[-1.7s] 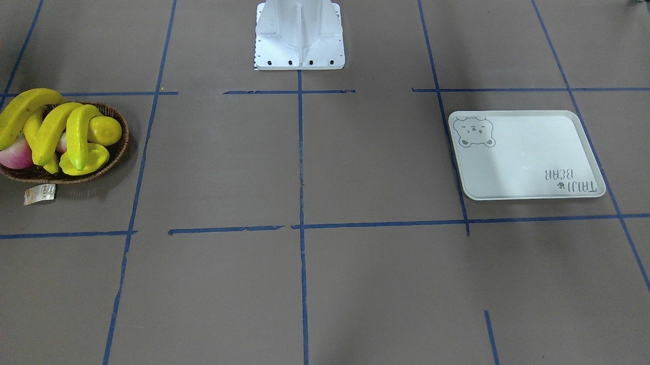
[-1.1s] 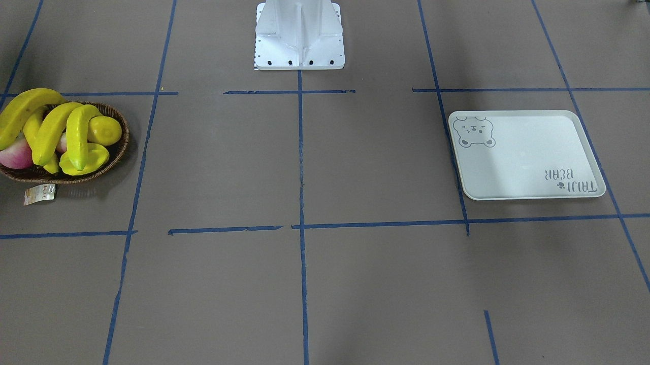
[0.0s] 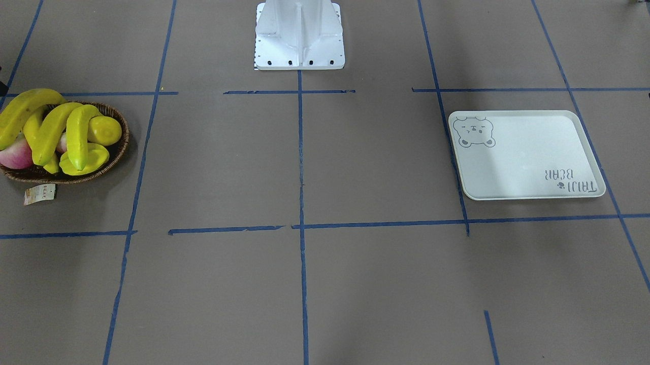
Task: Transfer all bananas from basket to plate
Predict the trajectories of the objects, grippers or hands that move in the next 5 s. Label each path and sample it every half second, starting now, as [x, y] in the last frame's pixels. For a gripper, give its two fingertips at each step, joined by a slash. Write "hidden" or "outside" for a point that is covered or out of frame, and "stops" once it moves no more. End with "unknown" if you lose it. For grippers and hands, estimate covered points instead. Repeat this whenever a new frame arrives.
spotted yellow banana: [20, 113] [20, 113] [20, 113] [20, 113] [18, 113] [27, 113] [39, 112] [51, 111] [103, 128] [165, 134] [221, 126]
robot's left gripper: outside/[649, 98] outside/[648, 98] outside/[648, 98] outside/[647, 99] outside/[646, 99] outside/[646, 99] outside/[646, 99] outside/[648, 102] outside outside/[620, 117] [584, 145]/[549, 130]
robot's right gripper: [14, 87]/outside [23, 83]/outside [38, 97]/outside [44, 100]/[6, 94] [51, 99]/[18, 94] [46, 100]/[31, 98] [51, 91]/[36, 89] [73, 85]/[59, 86] [121, 110]/[107, 114] [190, 114]/[177, 119] [246, 106]/[234, 112]

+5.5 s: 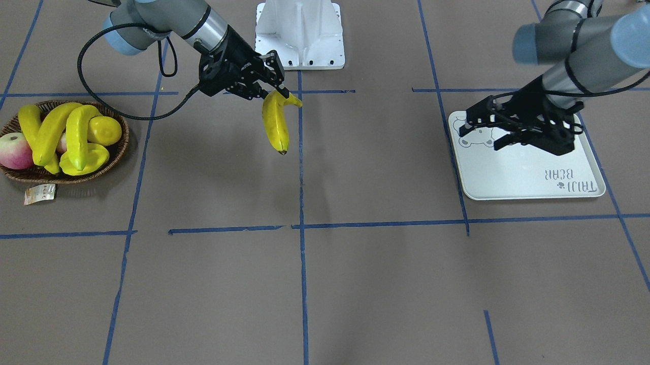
spotted yellow banana: [275, 119] [301, 117] [313, 113] [323, 109] [325, 108] [326, 107] [326, 105] [333, 112] [345, 125] [357, 138] [406, 139]
robot's left gripper: [494, 147]/[462, 134] [428, 135]/[396, 122] [381, 123]/[350, 108] [349, 116]/[317, 101] [335, 114]/[307, 103] [326, 113]/[310, 106] [323, 112]/[312, 107] [323, 110]/[312, 105] [328, 116]/[317, 112] [357, 142]/[346, 141] [401, 150]/[389, 151]
robot's right gripper: [288, 97]/[276, 104] [314, 95]/[302, 102] [333, 87]/[320, 94] [338, 84]/[325, 91] [338, 83]/[326, 90] [339, 82]/[326, 89] [339, 82]/[327, 89] [342, 80]/[322, 91] [345, 71]/[314, 89] [333, 71]/[302, 86] [303, 71]/[268, 79]

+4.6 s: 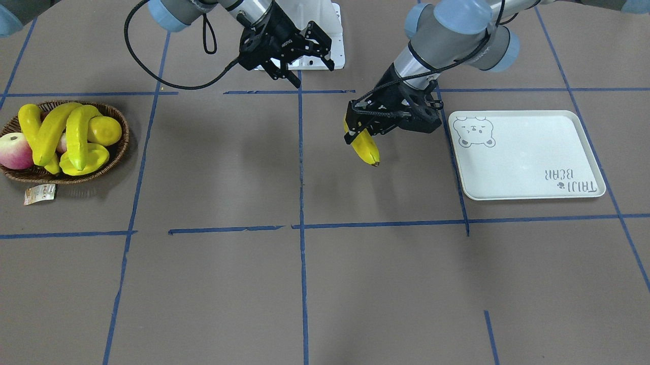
spotted yellow banana: [361, 141] [422, 138] [484, 135] [545, 132] [557, 139] [564, 148] [570, 155] [568, 158] stops
robot's left gripper: [369, 148]/[358, 148] [414, 145]/[402, 147] [487, 140]/[476, 146] [559, 140]/[549, 146] [570, 147]/[562, 152] [573, 155]/[566, 160] [574, 162]/[566, 167] [584, 153]/[565, 164] [569, 143]/[546, 146] [537, 141]/[512, 139] [534, 140]/[509, 138]
robot's right gripper: [326, 68]/[294, 82] [294, 74]/[258, 81] [261, 88]/[223, 93] [225, 98]/[185, 104] [203, 97]/[163, 104] [201, 96]/[161, 103] [202, 95]/[161, 103] [200, 95]/[159, 102] [171, 90]/[130, 99] [127, 91]/[85, 101] [104, 100]/[64, 109]

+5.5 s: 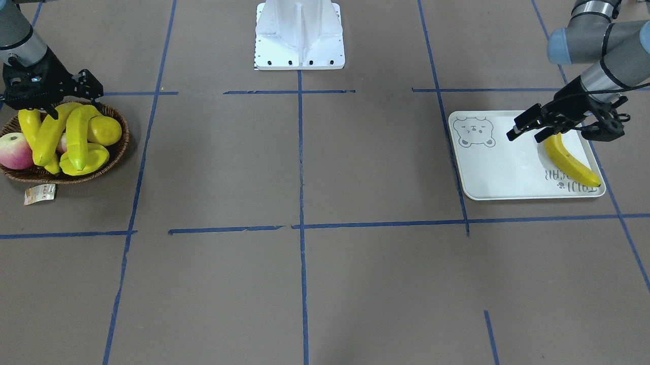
bright yellow banana: [78, 132] [77, 133] [79, 133] [82, 134] [85, 134] [88, 131] [95, 127] [126, 120] [181, 111] [229, 104] [261, 100]
robot's left gripper: [534, 140]/[508, 138] [534, 140]/[508, 139] [534, 141]/[508, 139] [534, 141]/[509, 139] [534, 141]/[509, 140] [534, 141]/[509, 140] [533, 141]/[508, 139] [525, 142]/[498, 137] [509, 140]/[482, 131] [459, 141]/[433, 135] [395, 141]/[369, 136]
robot's right gripper: [99, 109]/[60, 117] [101, 118]/[64, 124] [101, 120]/[70, 126] [99, 121]/[73, 126] [98, 121]/[74, 125] [95, 120]/[79, 123] [107, 108]/[91, 112] [139, 106]/[124, 110] [189, 100]/[177, 106] [252, 91]/[241, 97] [302, 85]/[290, 92]

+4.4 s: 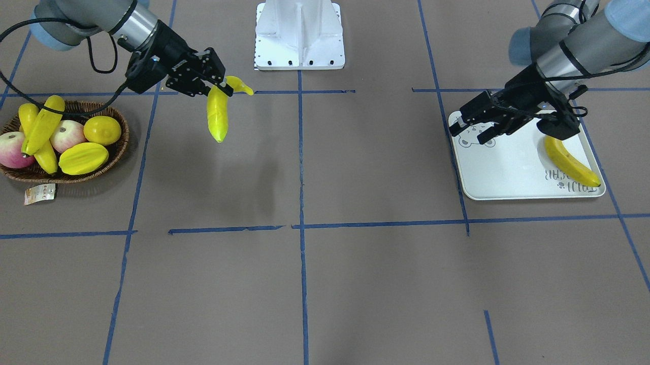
bright yellow banana: [219, 105] [252, 101] [284, 97] [311, 94] [315, 95] [317, 96] [317, 96] [317, 96] [319, 97] [333, 106] [367, 114]
robot's left gripper: [477, 142]/[451, 134] [414, 141]/[388, 137] [368, 134]/[340, 128] [344, 122]/[315, 115] [334, 117]/[306, 108] [326, 116]/[305, 109] [320, 115]/[307, 111] [319, 114]/[308, 111] [322, 116]/[311, 113] [337, 126]/[325, 124] [362, 137]/[350, 137]
robot's right gripper: [233, 95]/[222, 101] [290, 85]/[279, 93] [314, 83]/[303, 91] [326, 81]/[314, 88] [330, 81]/[317, 88] [329, 83]/[317, 90] [329, 84]/[317, 91] [330, 83]/[317, 90] [335, 75]/[307, 92] [329, 72]/[298, 88] [308, 62]/[274, 73]

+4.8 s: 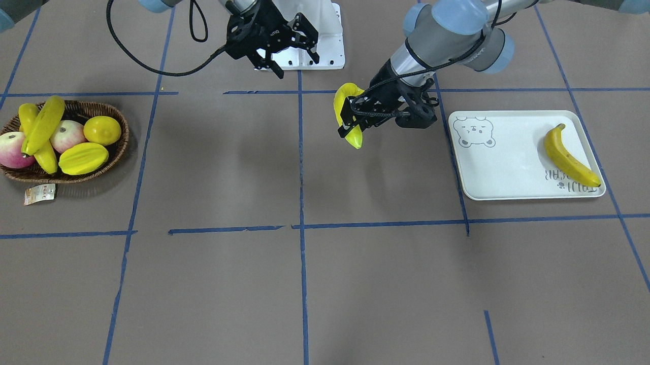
bright yellow banana: [345, 115] [392, 114] [439, 113] [486, 124] [531, 148] [542, 157] [545, 162] [546, 167] stops
robot's left gripper: [351, 135]/[340, 134] [385, 133]/[372, 135] [446, 125]/[433, 130] [514, 137]/[506, 147] [556, 160]/[551, 170] [567, 173]/[563, 182] [570, 174]/[567, 184] [572, 174]/[567, 188] [579, 159]/[571, 181] [543, 149]/[530, 166] [503, 145]/[485, 156]
robot's right gripper: [318, 64]/[285, 77] [292, 69]/[256, 77] [259, 85]/[220, 90] [219, 94]/[178, 99] [202, 98]/[160, 104] [201, 95]/[158, 101] [200, 93]/[158, 100] [199, 92]/[157, 99] [186, 91]/[144, 98] [155, 91]/[111, 99] [111, 88]/[65, 93]

